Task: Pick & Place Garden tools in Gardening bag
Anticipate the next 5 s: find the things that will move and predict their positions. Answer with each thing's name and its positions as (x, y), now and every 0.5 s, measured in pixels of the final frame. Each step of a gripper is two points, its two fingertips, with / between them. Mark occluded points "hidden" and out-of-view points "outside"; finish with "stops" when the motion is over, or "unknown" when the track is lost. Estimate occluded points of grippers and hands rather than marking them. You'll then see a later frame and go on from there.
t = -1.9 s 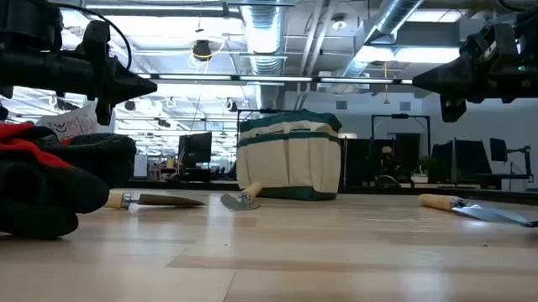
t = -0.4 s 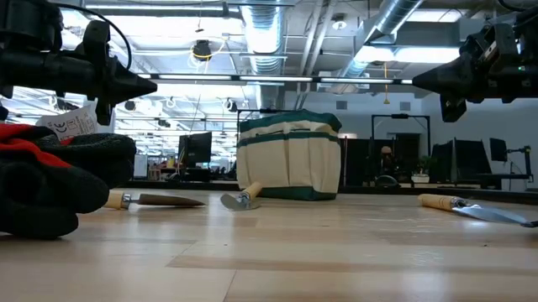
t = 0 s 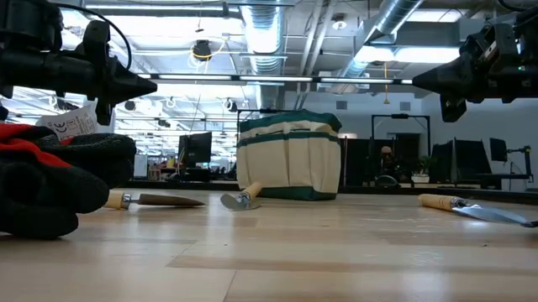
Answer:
robot's left gripper: (157, 90)/(157, 89) (157, 90)/(157, 89) (157, 90)/(157, 89) (157, 90)/(157, 89) (157, 90)/(157, 89) (157, 90)/(158, 89) (158, 80)/(158, 79) (157, 57)/(156, 52) outside outside outside

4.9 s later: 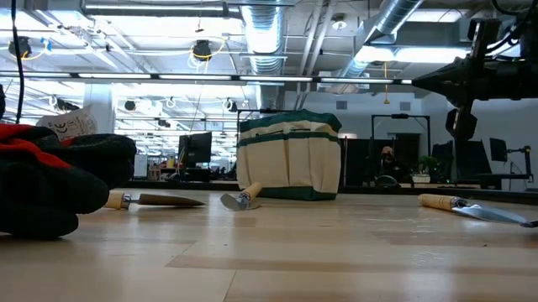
red and black gloves: (57, 178) (57, 178) (57, 178) (57, 181) (61, 182) (56, 184) (96, 98) (219, 22) (270, 70) (284, 100) (284, 101)
robot's left gripper: outside (77, 26)/(77, 26) outside outside outside outside (40, 76)/(33, 62) (247, 21)/(249, 17) (275, 94)/(275, 93) (280, 107)/(278, 108) (281, 107)/(276, 108)
robot's right gripper: (411, 83)/(411, 83) (411, 83)/(411, 83) (411, 82)/(411, 84) (413, 71)/(410, 93) stops

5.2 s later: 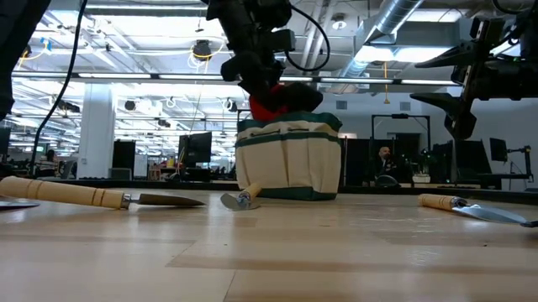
red and black gloves: (284, 102) (279, 129) hidden hidden hidden hidden hidden hidden hidden hidden hidden
pointed wooden-handled trowel: (99, 196) (99, 196) (99, 196) (99, 196) (99, 196) (99, 196) (99, 196) (103, 196) (115, 172) (154, 102) (214, 28)
robot's left gripper: (281, 107)/(274, 108) (283, 94)/(275, 96) outside (153, 66)/(158, 47) (93, 106)/(85, 82) (50, 143)/(30, 124) (28, 171)/(2, 155) outside outside (60, 59)/(64, 47) outside
robot's right gripper: (413, 68)/(409, 96) (413, 68)/(409, 96) (413, 68)/(409, 96) (413, 68)/(409, 96) (413, 68)/(409, 96) (414, 68)/(409, 96) (414, 68)/(409, 96) (414, 68)/(409, 96) (414, 67)/(409, 94) (420, 23)/(412, 45) outside/(360, 12)

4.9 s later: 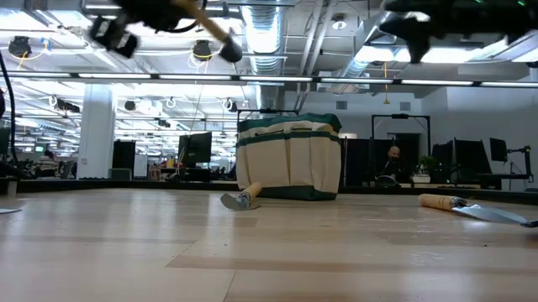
pointed wooden-handled trowel: (210, 29) (228, 24) (240, 20) (242, 20) (245, 21) (248, 23) (251, 27) (252, 32) (253, 37) hidden hidden
robot's right gripper: (381, 6)/(375, 23) outside outside outside (229, 14)/(226, 8) (231, 14)/(230, 10) (233, 13)/(232, 7) (238, 16)/(237, 12) (240, 7)/(240, 5) outside outside

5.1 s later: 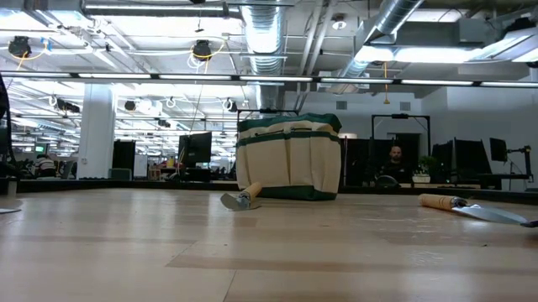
pointed wooden-handled trowel: hidden hidden (272, 40) (246, 46) (221, 52) (233, 74) (240, 95) (245, 99) (245, 103) (244, 115) (243, 128)
robot's right gripper: outside outside (263, 17)/(266, 22) (224, 24)/(230, 27) (219, 34)/(226, 36) (229, 49)/(236, 49) (237, 75)/(244, 76) (244, 81)/(251, 82) (241, 88)/(248, 88) (231, 107)/(238, 107) (233, 114)/(240, 114)

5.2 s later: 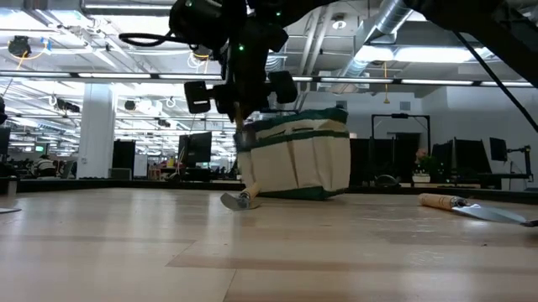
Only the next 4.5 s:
pointed wooden-handled trowel: (242, 133) (244, 125) (246, 117) (247, 114) (247, 114) (247, 114) (247, 114) (247, 114) (246, 116) (252, 118)
robot's right gripper: (233, 118)/(242, 117) (232, 118)/(250, 115) (229, 95)/(252, 91) (215, 55)/(236, 59) (202, 50)/(203, 50) (211, 10)/(211, 10) (247, 7)/(247, 7) (232, 48)/(232, 48) (234, 65)/(234, 65) (236, 72)/(236, 72)

